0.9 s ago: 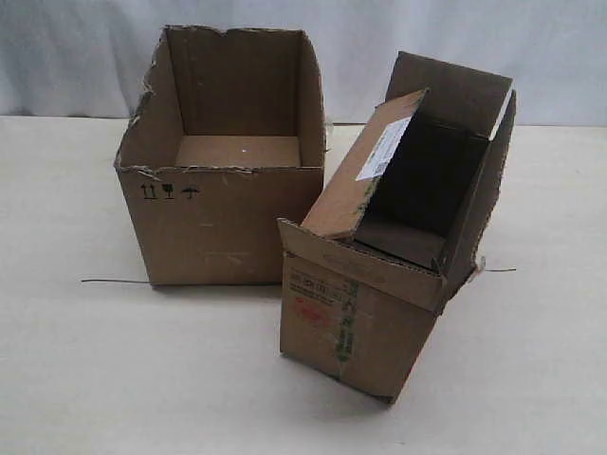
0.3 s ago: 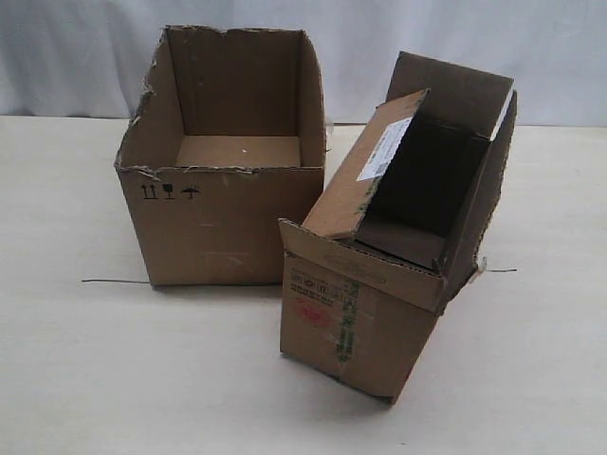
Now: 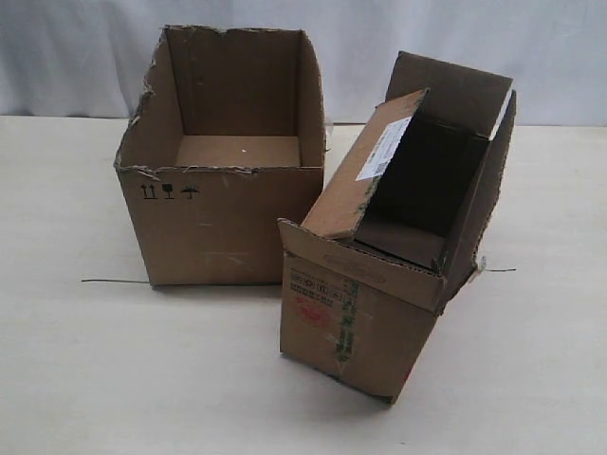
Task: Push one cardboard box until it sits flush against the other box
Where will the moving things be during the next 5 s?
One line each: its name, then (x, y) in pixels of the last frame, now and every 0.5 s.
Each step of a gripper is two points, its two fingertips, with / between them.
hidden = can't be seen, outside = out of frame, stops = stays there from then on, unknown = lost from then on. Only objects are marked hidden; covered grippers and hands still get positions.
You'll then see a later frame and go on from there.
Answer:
narrow cardboard box with flaps: (393, 232) (393, 232) (395, 226) (406, 195) (412, 173) (414, 169) (416, 165) (413, 160) (403, 158) (403, 159) (391, 160)
robot's right gripper: outside (400, 331)/(405, 327) (369, 348)/(374, 344) (417, 258)/(422, 255) (406, 231)/(411, 229) outside (577, 178)/(580, 180) (456, 171)/(459, 173) (434, 170)/(436, 172) (442, 187)/(444, 189) (432, 219)/(434, 221)

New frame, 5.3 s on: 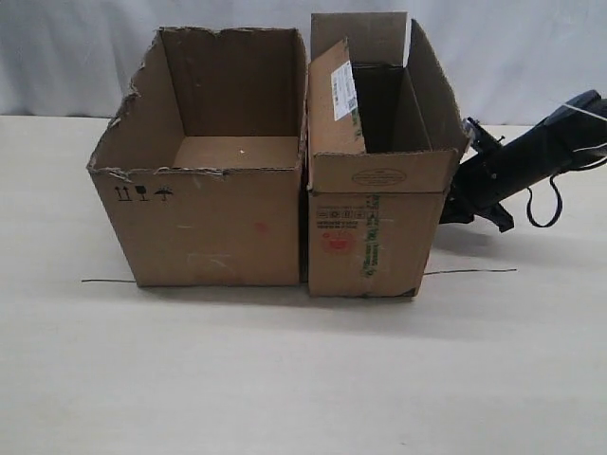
robot's right gripper: (420, 219)/(423, 221) (484, 152)/(487, 154) (578, 113)/(583, 114) outside outside outside outside outside outside outside outside

